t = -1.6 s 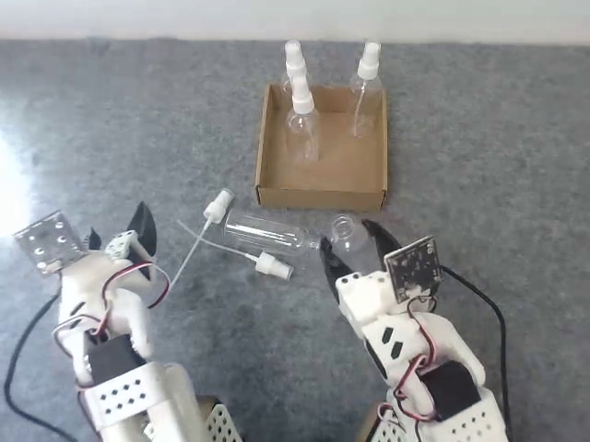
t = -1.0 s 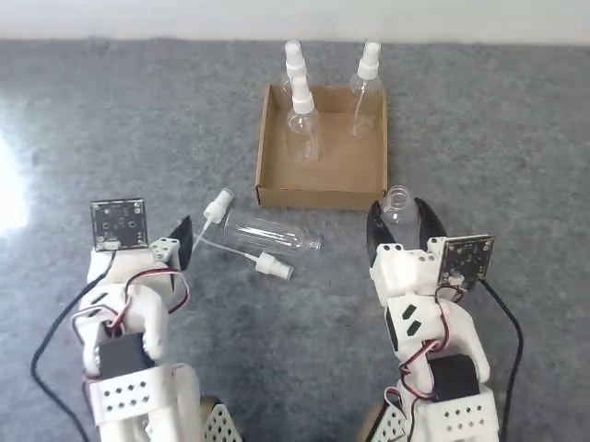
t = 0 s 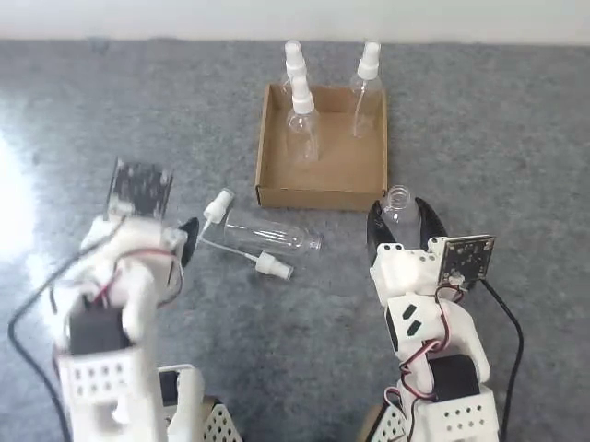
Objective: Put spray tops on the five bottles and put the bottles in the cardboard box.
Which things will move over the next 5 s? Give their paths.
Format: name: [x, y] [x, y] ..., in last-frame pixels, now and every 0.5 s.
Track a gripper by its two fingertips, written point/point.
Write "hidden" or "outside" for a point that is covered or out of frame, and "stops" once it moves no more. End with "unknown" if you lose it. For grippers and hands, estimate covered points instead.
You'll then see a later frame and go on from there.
white spray top with tube: [206, 227] [206, 227] [206, 227] [206, 227] [206, 227] [203, 228] [202, 228] [199, 228] [190, 211] [182, 199] [176, 195]
left gripper: [149, 220]/[196, 218] [157, 207]/[200, 212] [169, 197]/[207, 207] [184, 196]/[219, 209] [195, 196]/[228, 212] [203, 203]/[222, 215] [205, 206]/[220, 217] [202, 208]/[216, 220] [195, 192]/[209, 202] [187, 178]/[203, 184] [179, 174]/[198, 177]

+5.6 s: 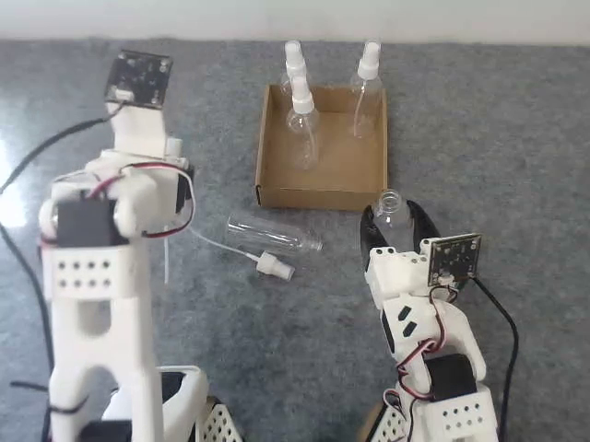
clear plastic bottle: [395, 223] [389, 225] [369, 234] [351, 241] [339, 247] [334, 251] [332, 251] [330, 248] [333, 246] [336, 245] [340, 243]
white spray top with tube: [170, 192] [159, 177] [158, 162] [196, 150] [239, 144] [275, 153] [283, 154] [288, 161] [303, 180] [320, 202] [331, 218]
left gripper: [169, 169]/[192, 168] [144, 153]/[171, 147] [133, 137]/[165, 132] [170, 126]/[203, 120] [215, 121]/[248, 117] [252, 127]/[285, 129] [261, 127]/[293, 131] [266, 133]/[298, 135] [285, 153]/[314, 159] [306, 177]/[334, 187] [319, 193]/[347, 206]
right gripper: [370, 205]/[407, 200] [362, 208]/[401, 202] [341, 217]/[379, 207] [323, 227]/[360, 214] [310, 236]/[345, 220] [303, 240]/[338, 223] [301, 240]/[336, 222] [298, 234]/[334, 214] [302, 231]/[338, 211] [307, 230]/[343, 210] [313, 227]/[348, 208]

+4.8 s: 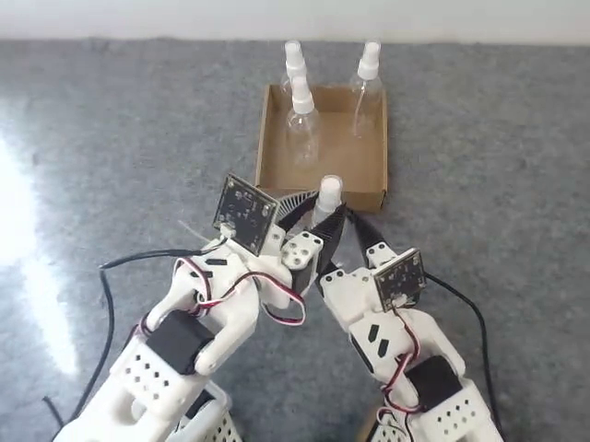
clear plastic bottle: [337, 244] [344, 243] [349, 240] [351, 238] [351, 238] [345, 242] [344, 242] [346, 241] [347, 241] [349, 239] [363, 225]
white spray top with tube: [330, 215] [333, 221] [338, 217] [342, 211] [343, 211] [336, 217] [335, 221] [338, 220] [338, 220] [341, 219] [359, 206]
left gripper: [319, 192]/[346, 203] [320, 196]/[348, 209] [323, 201]/[356, 217] [325, 203]/[360, 221] [324, 203]/[359, 222] [320, 194]/[356, 212] [321, 196]/[357, 216] [287, 194]/[327, 210] [212, 166]/[254, 166] [139, 178]/[176, 165] [119, 190]/[155, 175]
right gripper: [311, 228]/[347, 210] [316, 224]/[351, 206] [320, 220]/[355, 203] [321, 218]/[358, 202] [322, 217]/[359, 202] [316, 224]/[352, 208] [315, 225]/[350, 209] [316, 222]/[352, 207] [317, 222]/[352, 207] [319, 220]/[355, 206] [334, 206]/[376, 194]

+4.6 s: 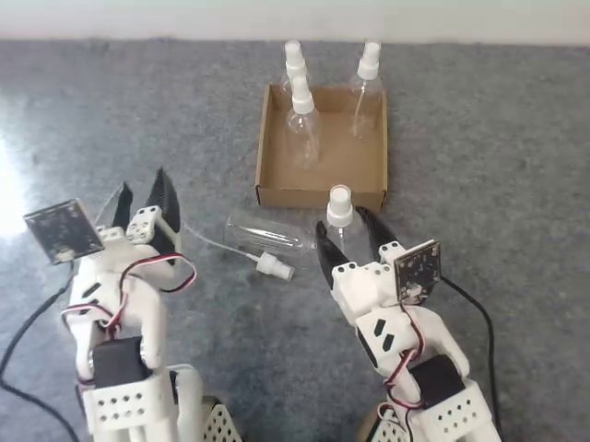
clear plastic bottle: [349, 239] [367, 221] [384, 204] [401, 187] [384, 154] [370, 127] [369, 123] [368, 119] [367, 124] [363, 126] [360, 129]
white spray top with tube: [341, 218] [363, 203] [386, 189] [407, 177] [385, 136] [368, 103] [368, 99] [369, 95] [366, 102] [362, 106] [360, 109]
left gripper: [124, 182]/[161, 168] [117, 192]/[153, 177] [110, 202]/[145, 187] [103, 209]/[138, 194] stops
right gripper: [320, 220]/[356, 206] [338, 203]/[382, 191] [356, 186]/[407, 175] [374, 170]/[434, 163] [356, 131]/[407, 123] [342, 100]/[385, 90] [344, 95]/[384, 90] [346, 91]/[382, 90] [346, 97]/[380, 97] [343, 101]/[375, 100] [341, 104]/[372, 103]

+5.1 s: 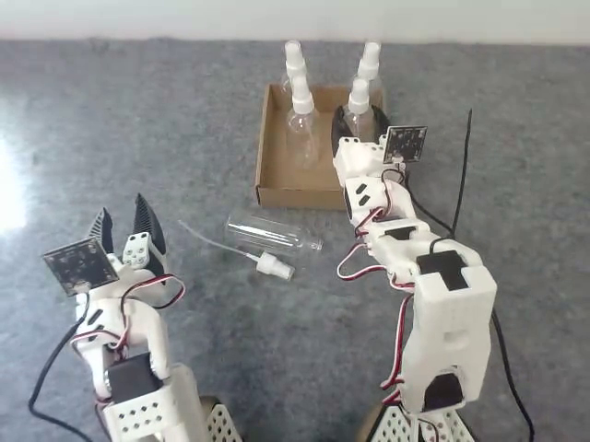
right gripper: [340, 105]/[372, 104] [340, 105]/[372, 104] [339, 106]/[372, 103] [345, 107]/[383, 104] [347, 108]/[385, 106] [345, 113]/[388, 113] [347, 111]/[396, 112] [350, 110]/[407, 112] [362, 118]/[421, 120] [370, 124]/[421, 126] [367, 131]/[395, 132]

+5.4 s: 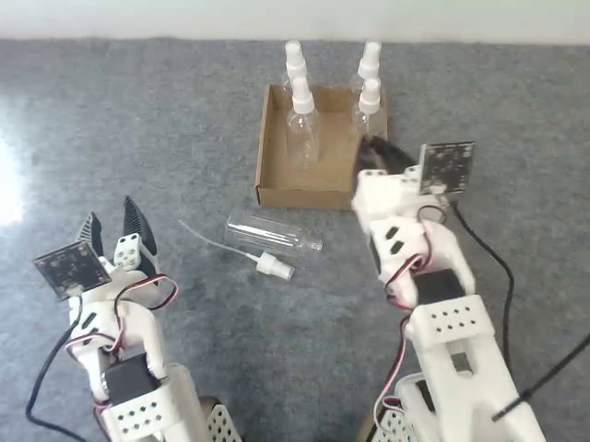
right gripper: [364, 136]/[374, 136] [312, 161]/[321, 159] [260, 187]/[269, 182] [233, 211]/[243, 200] [243, 234]/[258, 211] [254, 257]/[274, 221] [265, 255]/[285, 224] [274, 251]/[293, 225] [278, 242]/[298, 218] [311, 236]/[335, 215] [338, 232]/[364, 213]

